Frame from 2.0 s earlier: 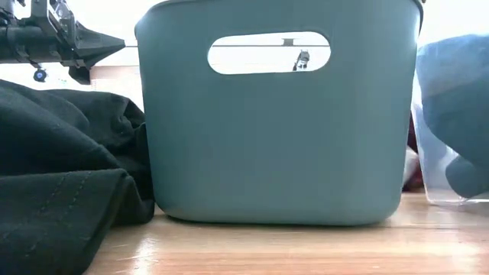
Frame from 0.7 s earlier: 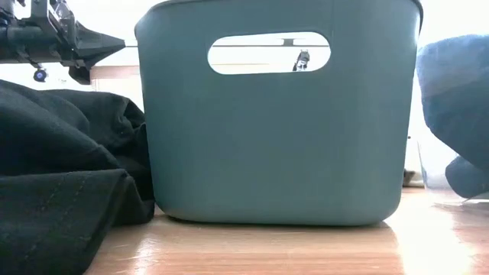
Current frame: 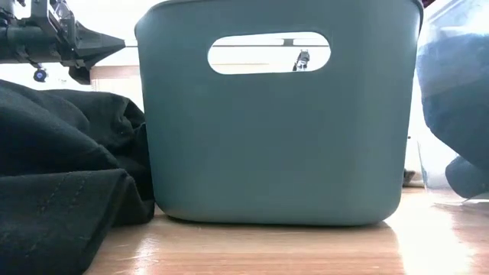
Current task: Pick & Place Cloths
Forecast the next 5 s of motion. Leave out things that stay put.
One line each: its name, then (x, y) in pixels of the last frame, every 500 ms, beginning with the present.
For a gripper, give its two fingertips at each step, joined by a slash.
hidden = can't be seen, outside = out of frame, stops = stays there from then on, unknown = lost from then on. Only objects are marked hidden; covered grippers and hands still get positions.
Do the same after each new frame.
maroon cloth: (426, 2) hidden (464, 42) (470, 49) (476, 56) (481, 57) (478, 38) (475, 23) (476, 22) (477, 21) hidden
clear plastic bin: (455, 103) (455, 103) (455, 103) (462, 92) (470, 81) (474, 76) (469, 93) (465, 107) (465, 107) (466, 107) (474, 107)
dark blue cloth: (460, 111) (460, 111) (459, 125) (467, 116) (474, 106) (479, 100) (473, 106) (469, 111) (470, 110) (470, 109) (478, 110)
right gripper: outside outside outside outside outside outside outside outside outside (462, 42)/(481, 42) (464, 56)/(485, 53)

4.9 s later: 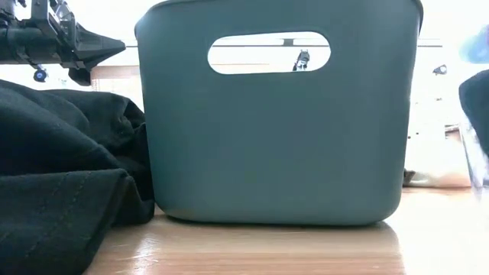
maroon cloth: hidden (483, 46) (479, 48) (474, 50) stops
clear plastic bin: (475, 107) (469, 107) (465, 108) (460, 108) stops
dark blue cloth: (479, 107) (473, 123) (469, 131) (464, 137) stops
right gripper: (465, 55)/(485, 53) (461, 59)/(482, 50) outside (443, 19)/(483, 15) outside (336, 84)/(367, 84) (336, 99)/(368, 99) (336, 125)/(370, 125) (339, 157)/(371, 157) (349, 173)/(363, 173) (350, 157)/(358, 157)

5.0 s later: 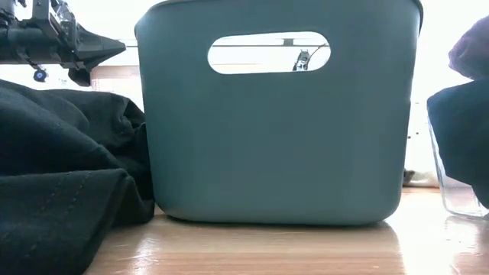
green cloth: hidden hidden (321, 80) (309, 59) (297, 51) (277, 45) (240, 49) (213, 60) hidden hidden hidden
right gripper: (350, 157)/(358, 157) (340, 95)/(348, 95) (321, 29)/(329, 29) outside outside outside (210, 15)/(218, 15) (196, 31)/(213, 31) (202, 49)/(224, 43) (227, 60)/(248, 44) outside

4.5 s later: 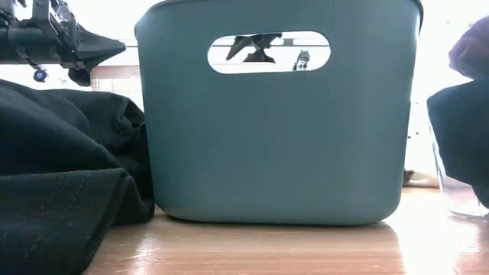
black cloth: (67, 174) (67, 174) (67, 174) (67, 174) (67, 174) (67, 174) (67, 174) (67, 174) (67, 174) (67, 175) (70, 164)
left gripper: (125, 44)/(125, 49) (123, 37)/(124, 41) (122, 30)/(122, 32) (121, 25)/(121, 27) outside outside outside outside (79, 39)/(0, 15) (61, 93)/(3, 78) outside
right gripper: (227, 60)/(248, 44) outside outside outside outside outside (386, 80)/(414, 80) (390, 92)/(420, 91) (390, 115)/(414, 116) (390, 117)/(414, 119) (390, 120)/(414, 122)

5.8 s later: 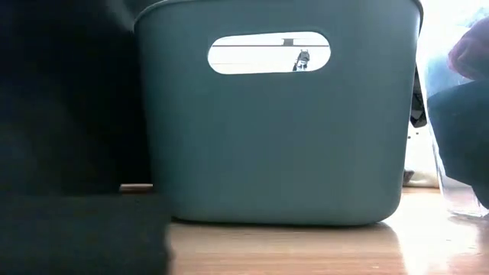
black cloth: (76, 134) (101, 76) (125, 18) (136, 20) (186, 71) (179, 99) (178, 118) (177, 125) stops
left gripper: outside outside outside outside (189, 19)/(180, 19) (197, 50)/(178, 50) (208, 53)/(170, 50) outside outside outside outside
right gripper: (390, 124)/(415, 127) (390, 124)/(415, 127) (390, 124)/(415, 127) (390, 125)/(415, 128) (390, 127)/(416, 130) (390, 127)/(416, 130) (390, 127)/(416, 130) (387, 117)/(413, 118) (380, 99)/(406, 99) (377, 102)/(405, 102) (375, 110)/(405, 110)

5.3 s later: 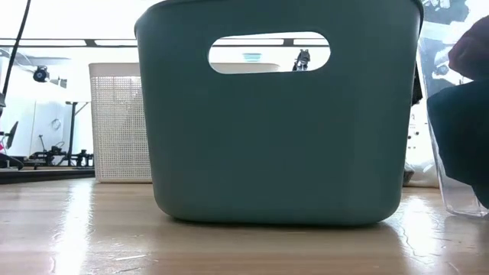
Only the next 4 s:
grey cloth: (399, 177) (399, 177) (399, 177) hidden hidden hidden hidden hidden (304, 58)
right gripper: (374, 115)/(405, 115) (374, 139)/(406, 139) (374, 162)/(409, 160) (367, 177)/(390, 177) (371, 177)/(378, 177) (359, 159)/(367, 159) (357, 131)/(364, 131) (347, 95)/(355, 96) (327, 57)/(335, 60)

